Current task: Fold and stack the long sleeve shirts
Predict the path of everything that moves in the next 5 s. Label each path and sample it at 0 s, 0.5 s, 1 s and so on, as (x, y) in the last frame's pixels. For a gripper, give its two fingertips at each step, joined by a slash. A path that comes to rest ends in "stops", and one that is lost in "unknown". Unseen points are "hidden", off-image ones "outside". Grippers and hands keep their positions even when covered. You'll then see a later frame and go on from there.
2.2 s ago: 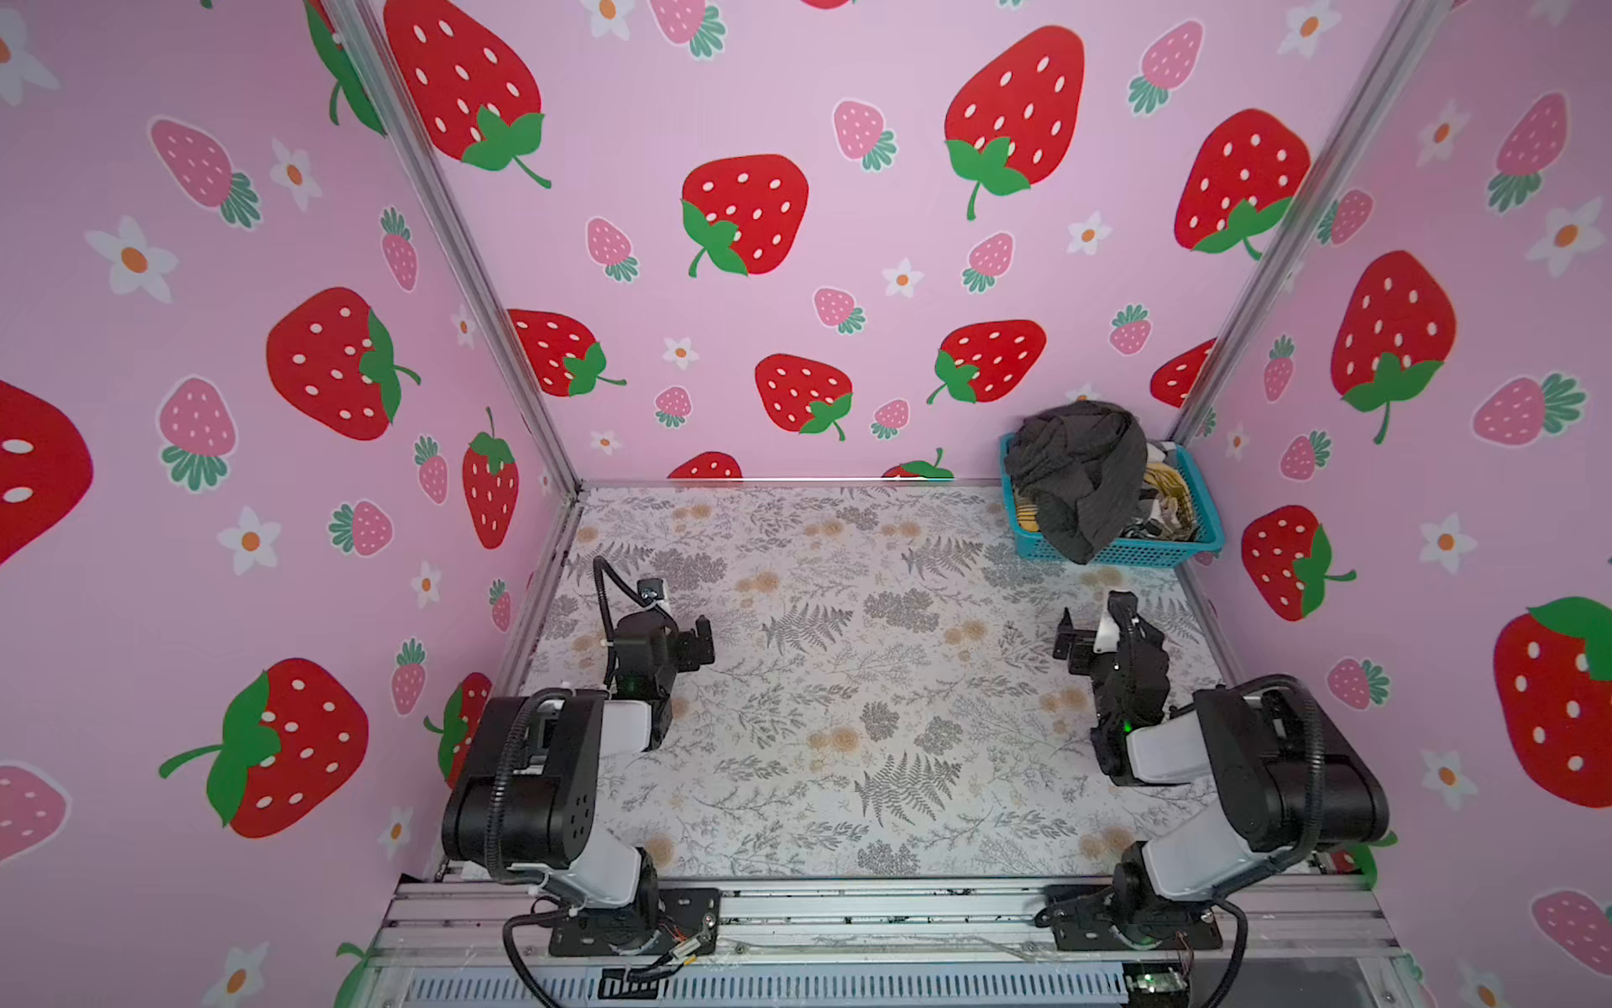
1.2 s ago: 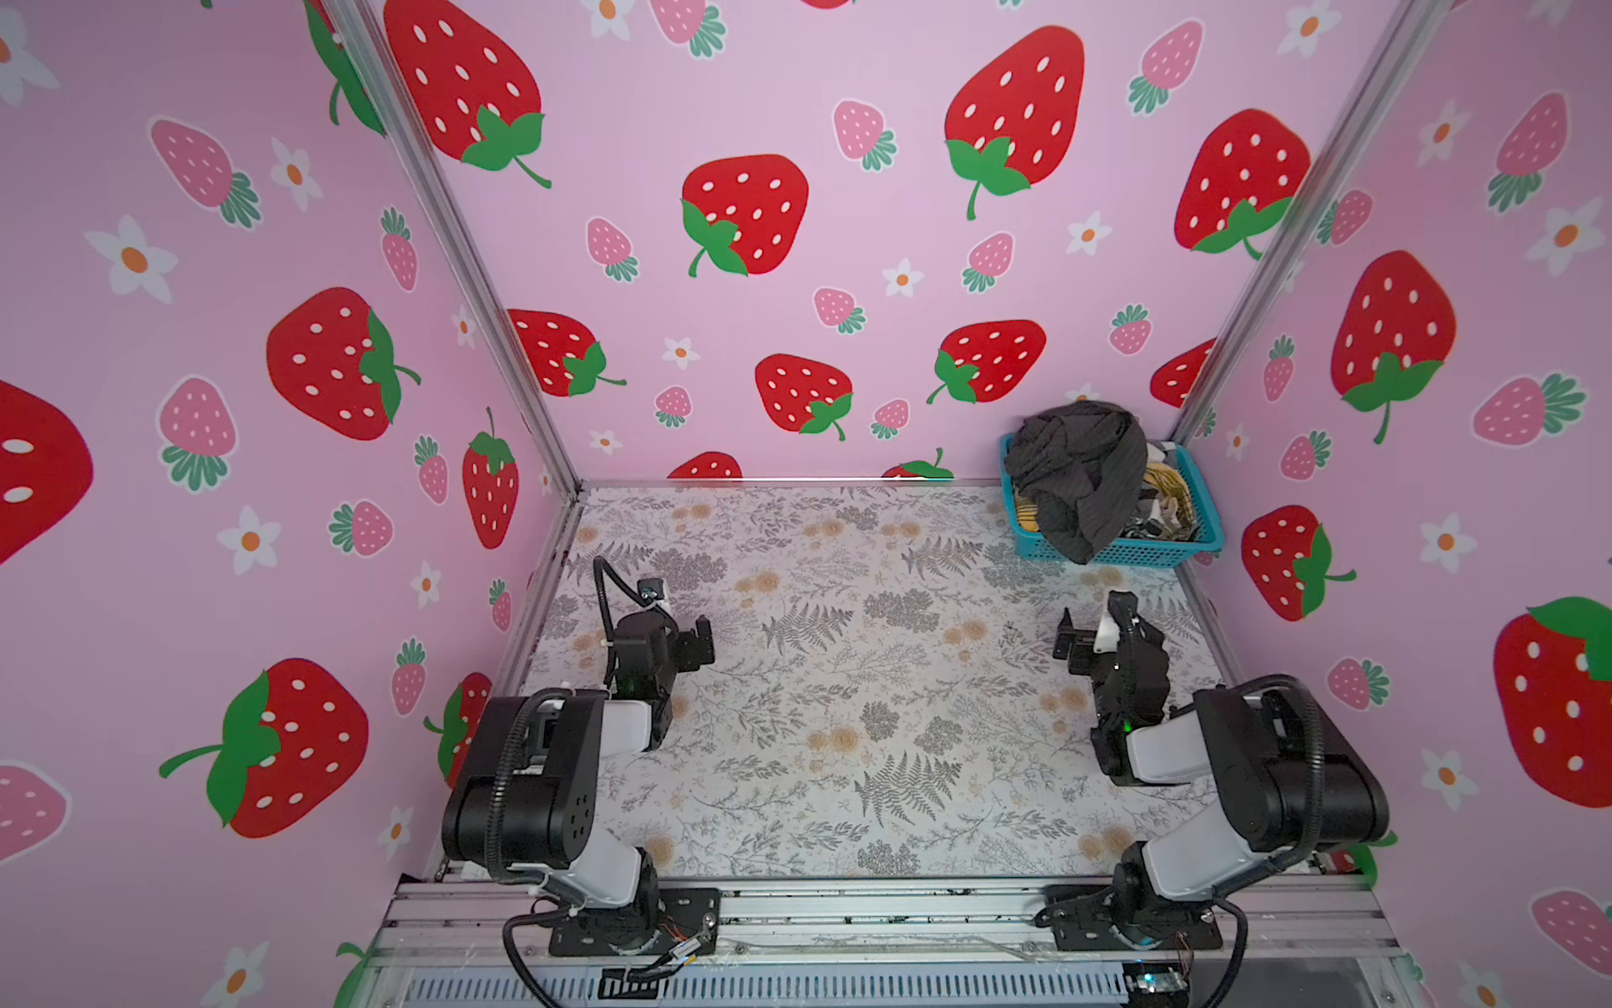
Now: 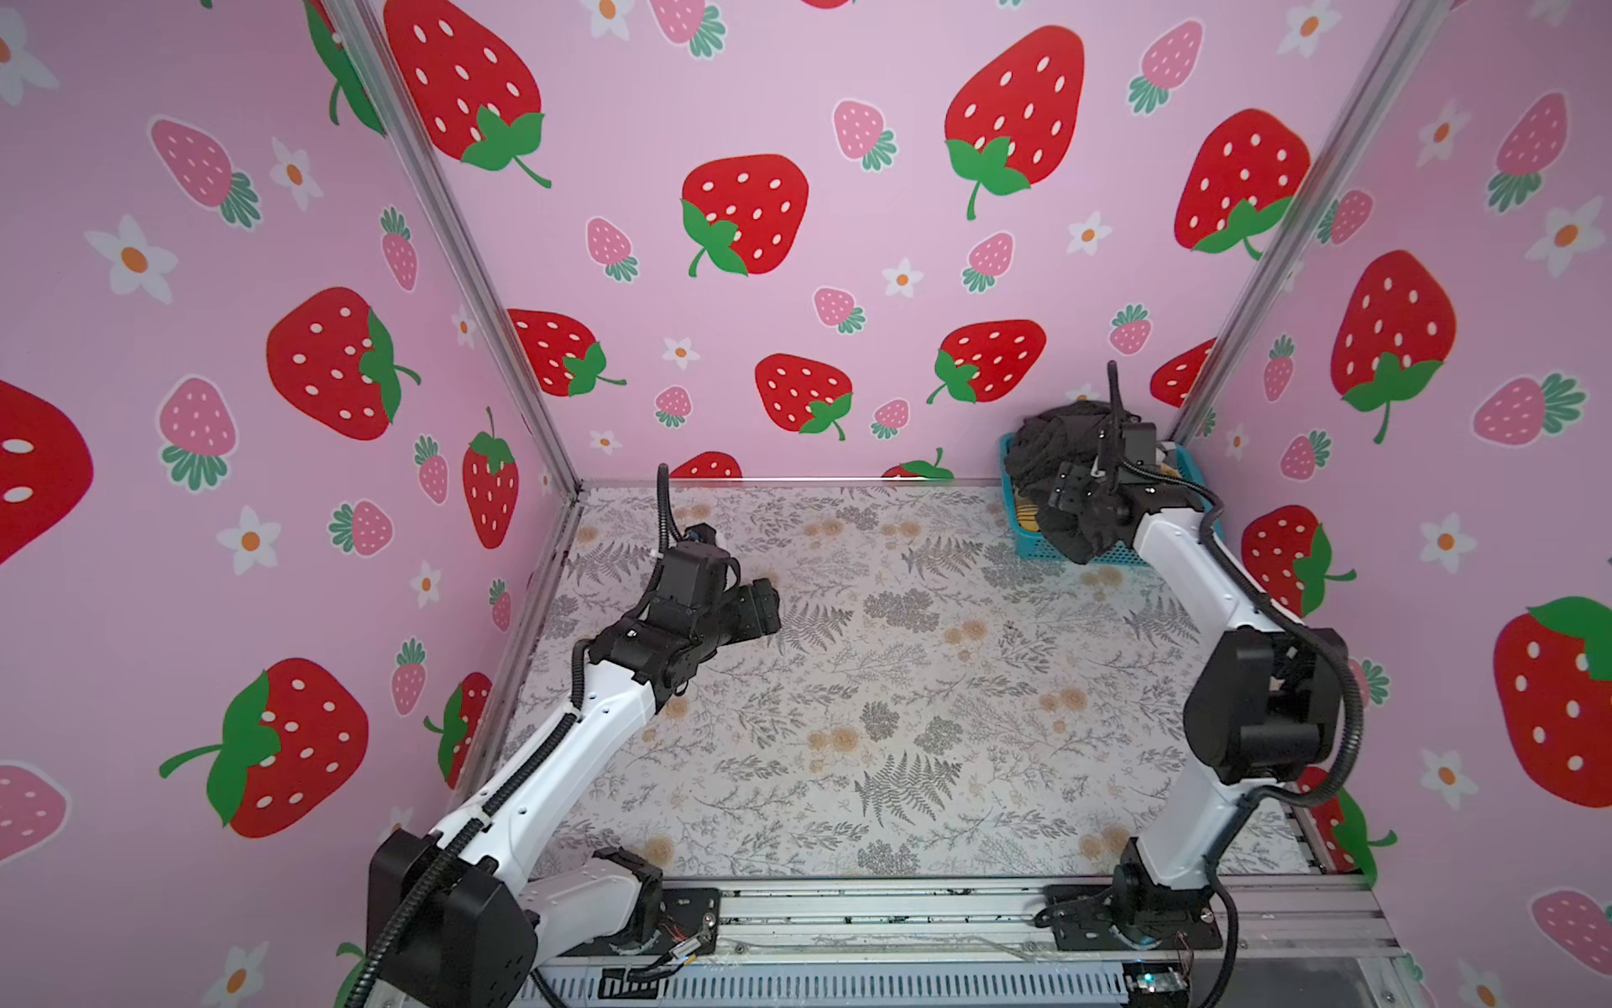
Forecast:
dark grey long sleeve shirt: (1078, 471) (1075, 471) (1021, 484) (941, 530) (899, 645) (899, 645) (899, 645) (899, 645) (899, 645) (897, 644) (878, 625)
left gripper: (756, 600)/(776, 605) (756, 596)/(774, 603) (736, 590)/(758, 602) (709, 593)/(736, 610) (710, 628)/(736, 642) (739, 639)/(761, 654) (742, 654)/(763, 671) (745, 666)/(765, 684) (739, 671)/(761, 689) (735, 688)/(757, 707) (734, 684)/(754, 702)
right gripper: (1045, 496)/(1068, 479) (1045, 495)/(1059, 485) (1005, 446)/(1014, 438) (921, 443)/(930, 431) (850, 666)/(866, 645) (990, 609)/(1001, 586) (992, 640)/(1003, 616) (993, 658)/(1003, 633) (984, 657)/(993, 635) (971, 656)/(976, 640) (933, 574)/(937, 564)

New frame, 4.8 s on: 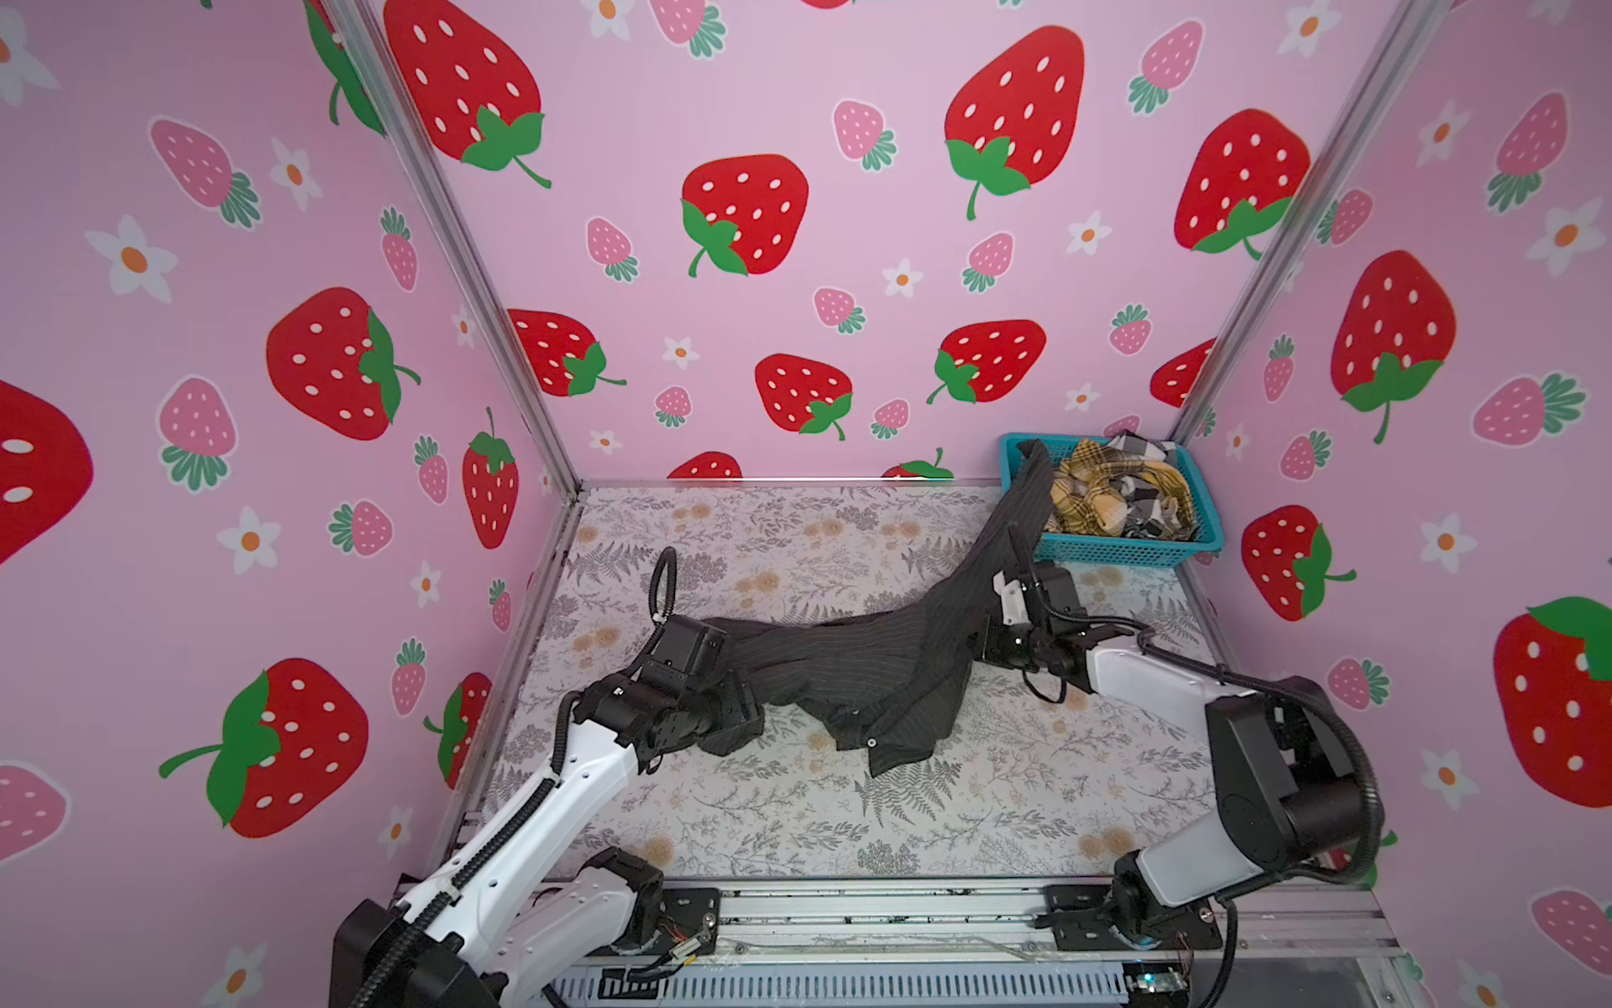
dark grey long sleeve shirt: (894, 643) (855, 625) (825, 641) (838, 645) (839, 655) (848, 665) stops
left gripper: (735, 703)/(756, 723) (736, 663)/(756, 680) (736, 650)/(746, 672) (714, 688)/(696, 722) (692, 707)/(669, 754) (697, 732)/(686, 751) (684, 689)/(672, 711) (676, 657)/(646, 711) (698, 624)/(669, 677) (710, 629)/(689, 671) (715, 632)/(695, 668)
right gripper: (970, 648)/(972, 638) (886, 558)/(891, 547) (849, 585)/(854, 570) (924, 573)/(929, 548) (929, 643)/(934, 620) (948, 709)/(951, 684) (954, 704)/(960, 678) (971, 710)/(979, 683) (993, 702)/(1003, 672) (972, 694)/(979, 669) (961, 693)/(968, 668)

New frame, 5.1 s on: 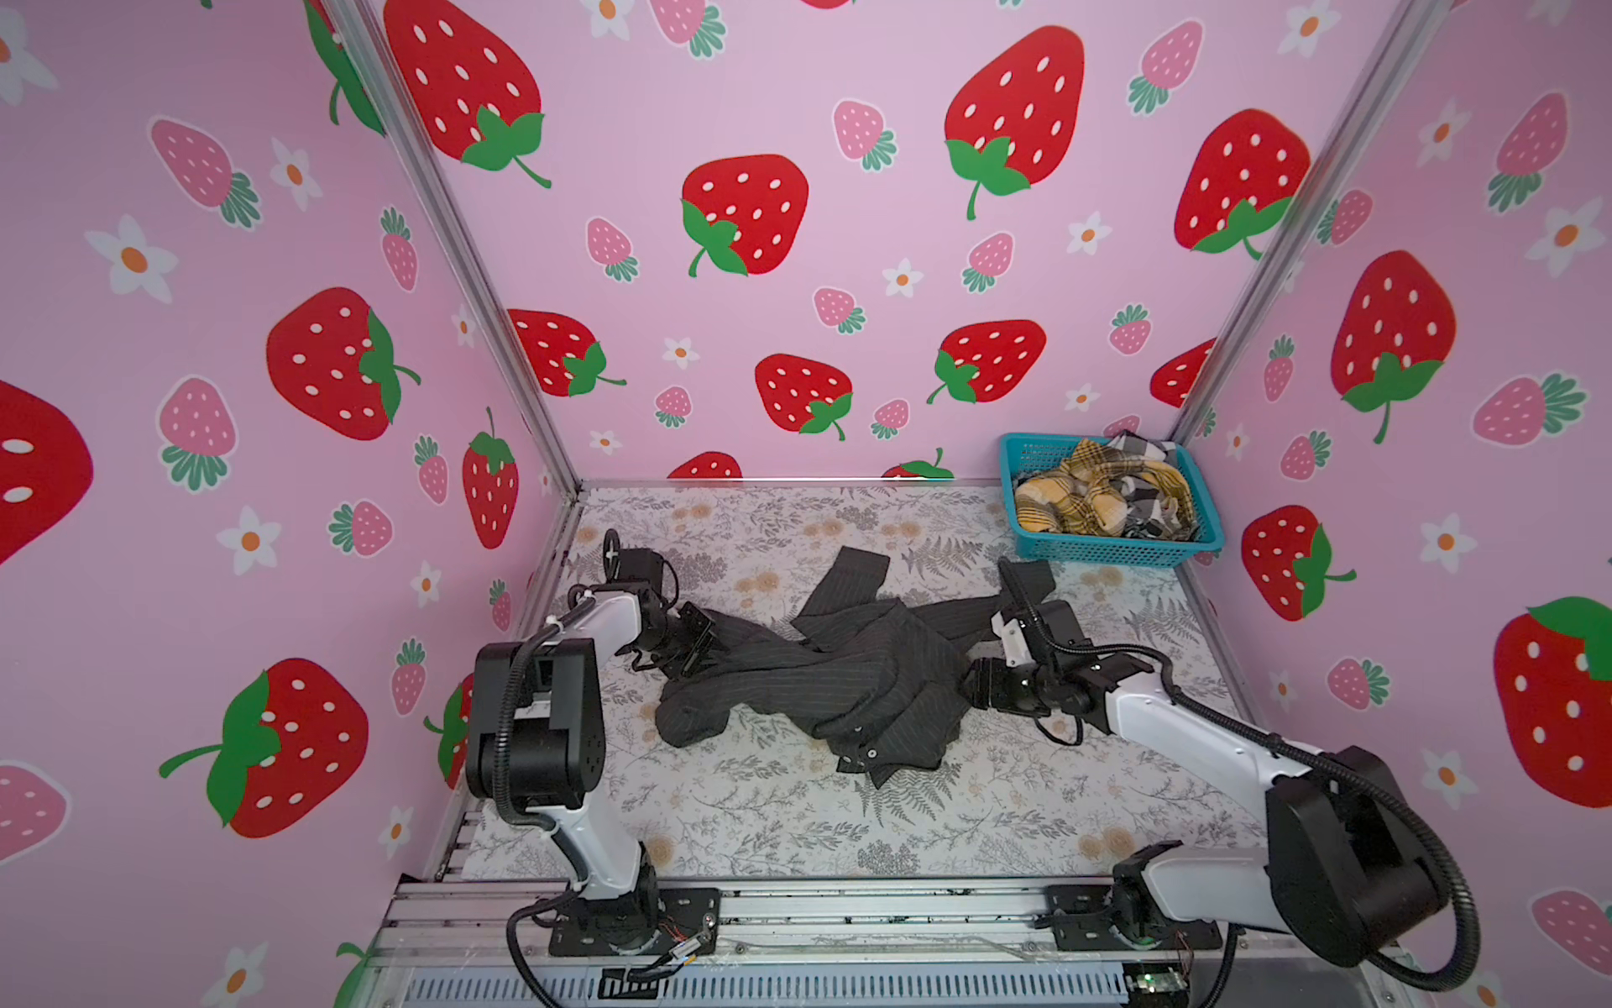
dark grey long sleeve shirt: (851, 665) (851, 665) (851, 663) (846, 665) (844, 665) (849, 663) (849, 663) (849, 661) (818, 495) (821, 536) (835, 592)
left gripper: (715, 633)/(695, 668) (717, 626)/(707, 643) (699, 611)/(691, 624) (675, 660)/(667, 676) (671, 631)/(655, 661) (660, 645)/(624, 704) (657, 706)/(640, 751) (655, 703)/(646, 720) (586, 447)/(580, 460) (632, 593)/(626, 607) (648, 655)/(624, 700)
right gripper: (960, 693)/(967, 668) (952, 693)/(960, 670) (954, 691)/(961, 670) (939, 693)/(947, 673) (944, 686)/(951, 669) (973, 670)/(975, 658) (975, 670)/(977, 660) (977, 666)/(979, 656) (1004, 446)/(1007, 436) (987, 564)/(991, 554) (988, 668)/(995, 645)

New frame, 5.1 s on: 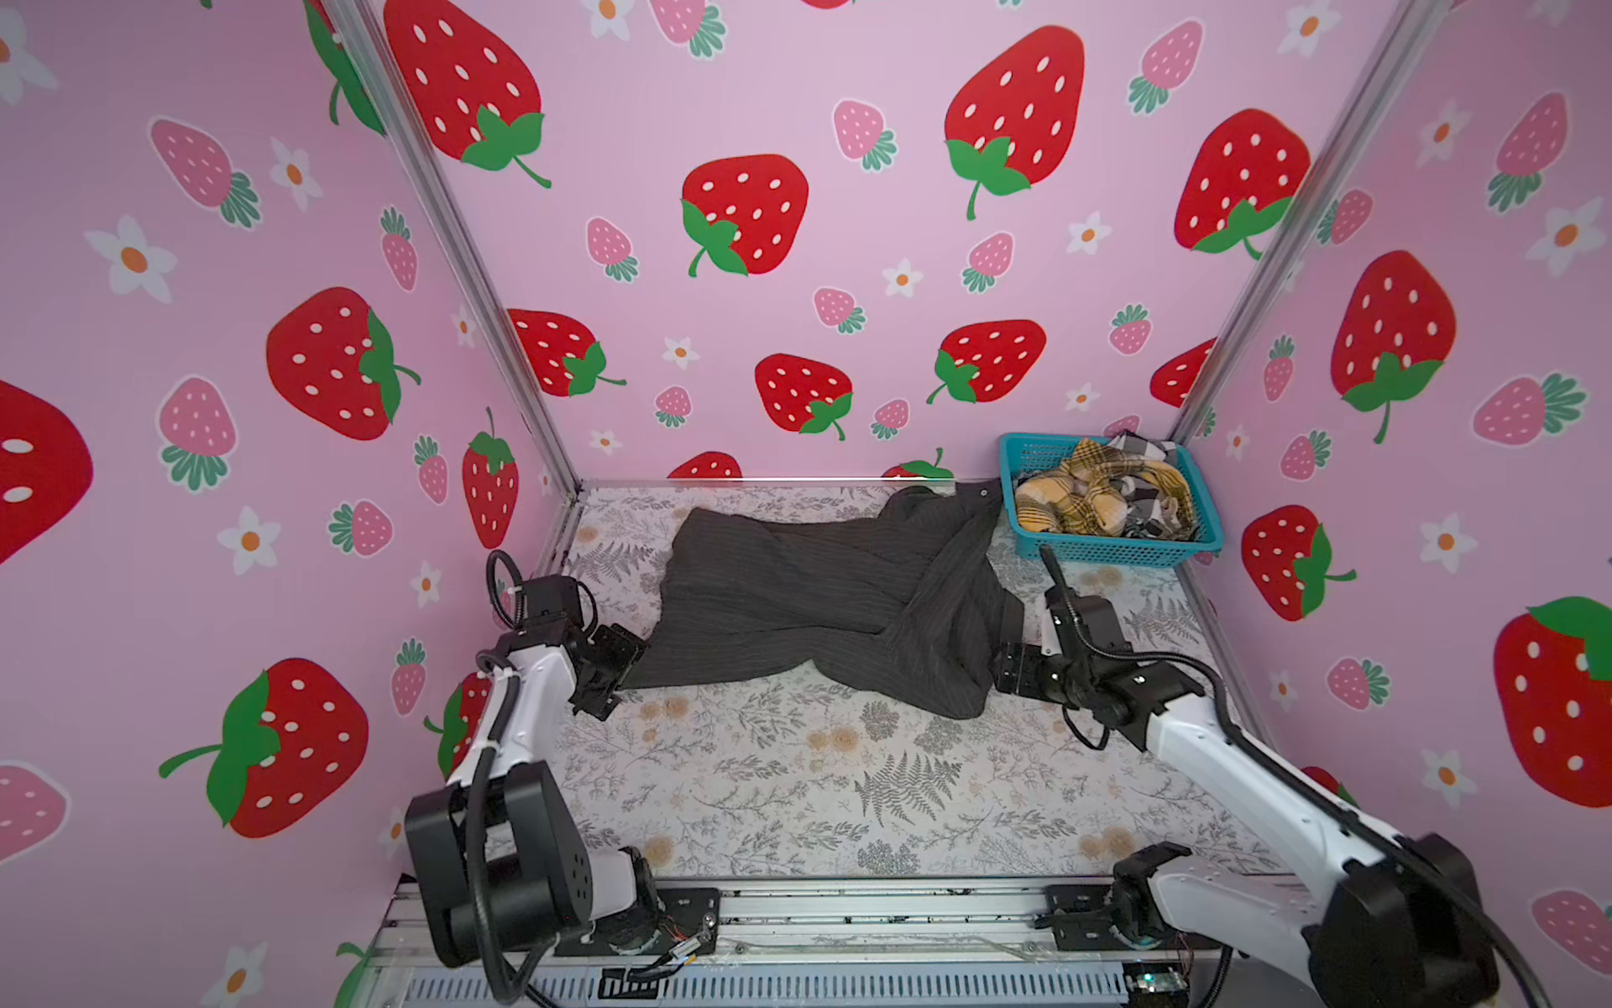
dark grey long sleeve shirt: (839, 600) (839, 600) (839, 600) (837, 599) (827, 599) (834, 608) (841, 618) (841, 615) (835, 601) (841, 627) (844, 638)
left gripper: (645, 648)/(614, 703) (638, 626)/(610, 676) (647, 644)/(618, 690) (643, 649)/(624, 689) (635, 628)/(607, 678) (652, 629)/(624, 676) (669, 630)/(642, 674) (668, 626)/(646, 661) (650, 619)/(639, 638) (661, 678)/(652, 694) (665, 695)/(644, 729)
right gripper: (992, 680)/(1000, 653) (963, 647)/(971, 621) (948, 635)/(956, 614) (918, 603)/(923, 591) (876, 600)/(881, 589) (894, 656)/(897, 644) (911, 712)/(912, 698) (934, 705)/(935, 690) (962, 642)/(964, 629) (953, 734)/(954, 718) (978, 715)/(981, 693)

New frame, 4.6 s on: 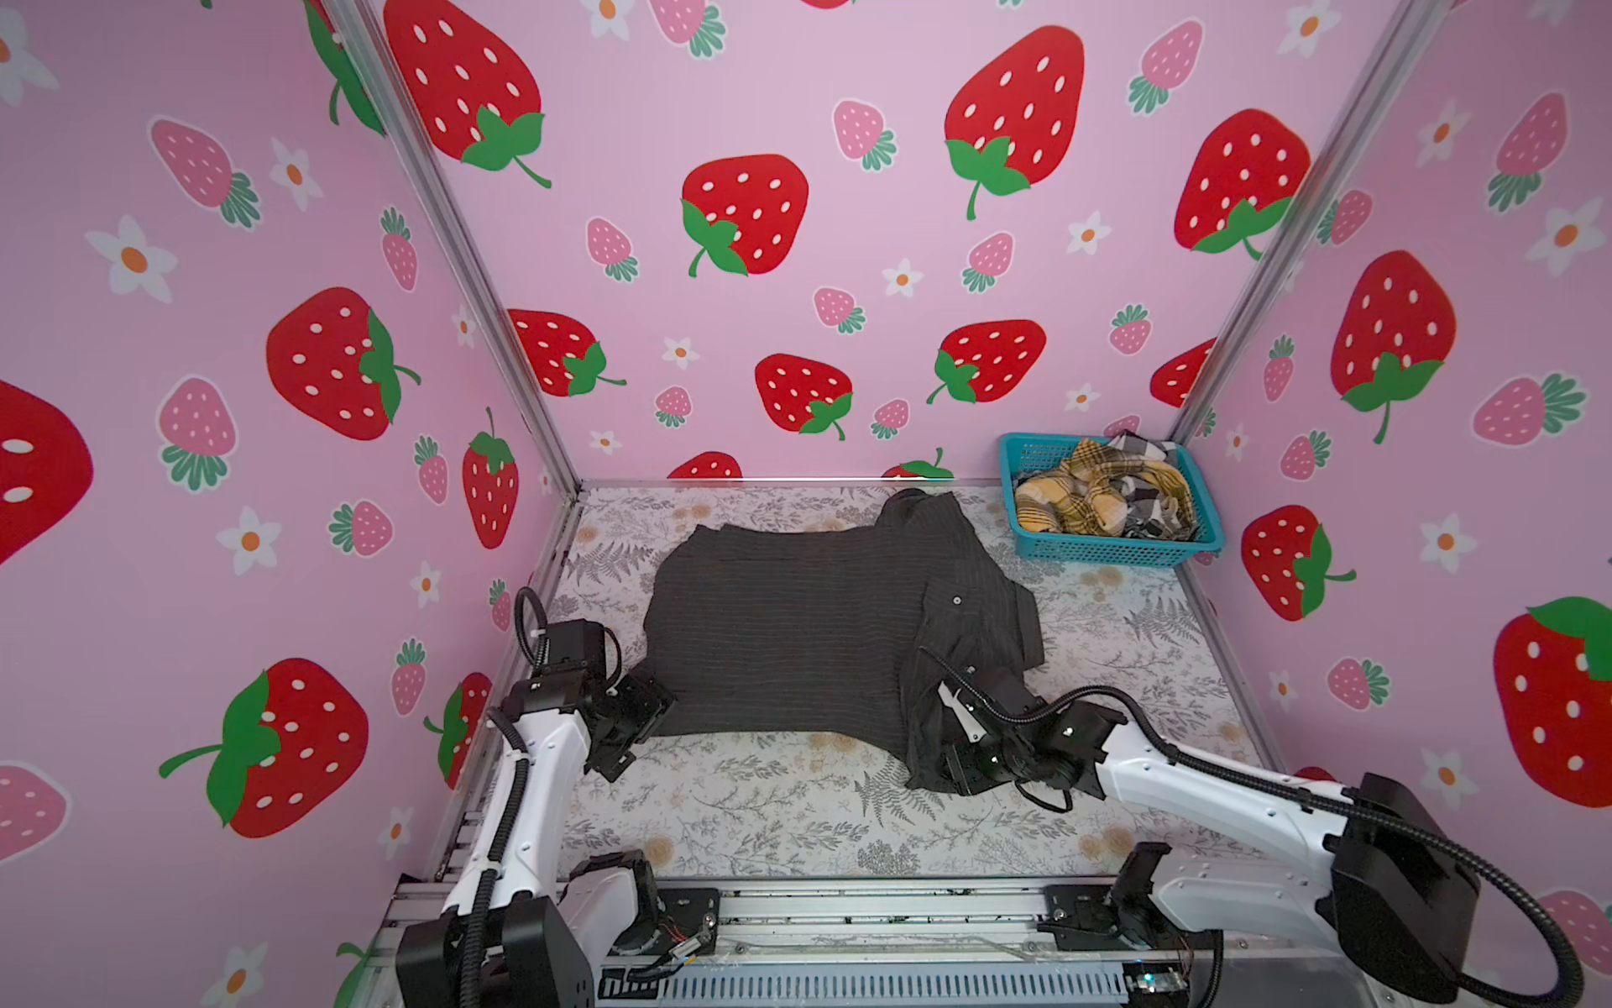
left gripper: (668, 701)/(657, 716) (663, 693)/(639, 734) (668, 705)/(644, 749) (675, 719)/(651, 764) (672, 711)/(637, 773) stops
right gripper: (947, 774)/(947, 756) (989, 694)/(993, 670) (998, 702)/(1001, 680) (985, 737)/(987, 717) (937, 752)/(933, 719) (893, 737)/(885, 707) (920, 671)/(915, 652) (949, 622)/(945, 612) (871, 660)/(864, 647) (835, 730)/(823, 711) (898, 803)/(876, 775)

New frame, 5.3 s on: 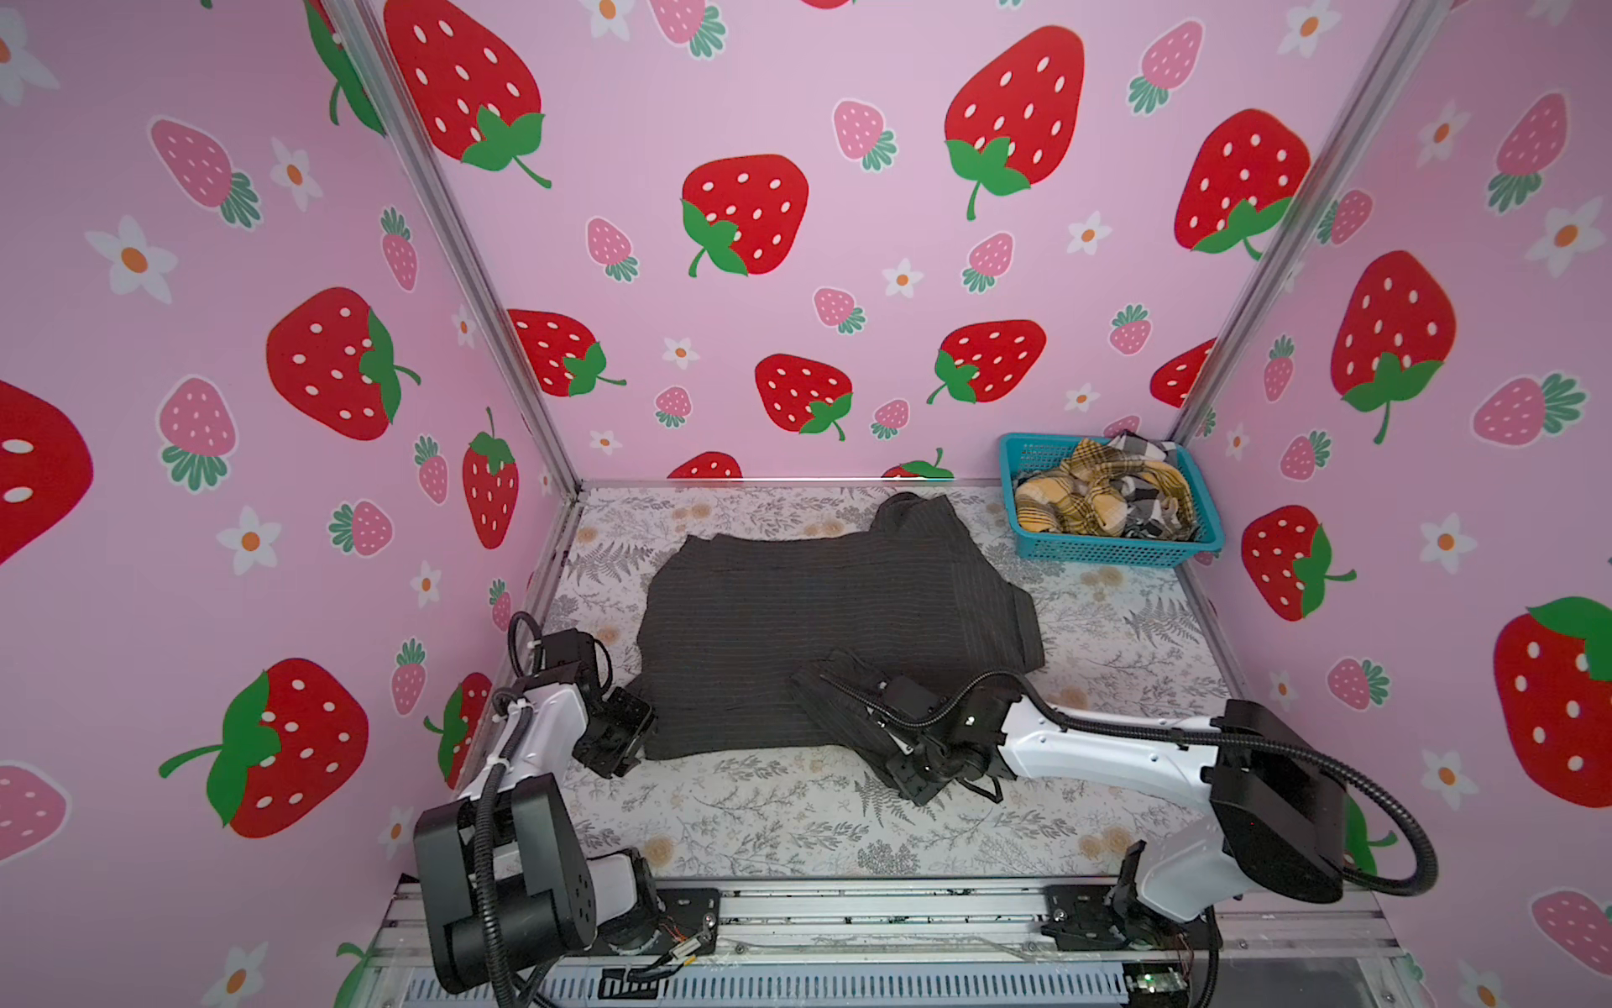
left gripper: (655, 718)/(635, 761) (660, 726)/(645, 756) (658, 732)/(651, 745) (649, 669)/(641, 683) (657, 627)/(644, 648) (669, 609)/(638, 656) (673, 626)/(649, 659) (657, 650)/(642, 673) (650, 673)/(637, 690) stops
right gripper: (909, 799)/(889, 771) (927, 789)/(912, 764) (936, 757)/(932, 743) (949, 676)/(949, 664) (953, 617)/(952, 602) (941, 623)/(939, 597) (937, 676)/(935, 652) (947, 688)/(947, 673) (955, 698)/(955, 680) (885, 662)/(879, 639) (836, 683)/(829, 668)

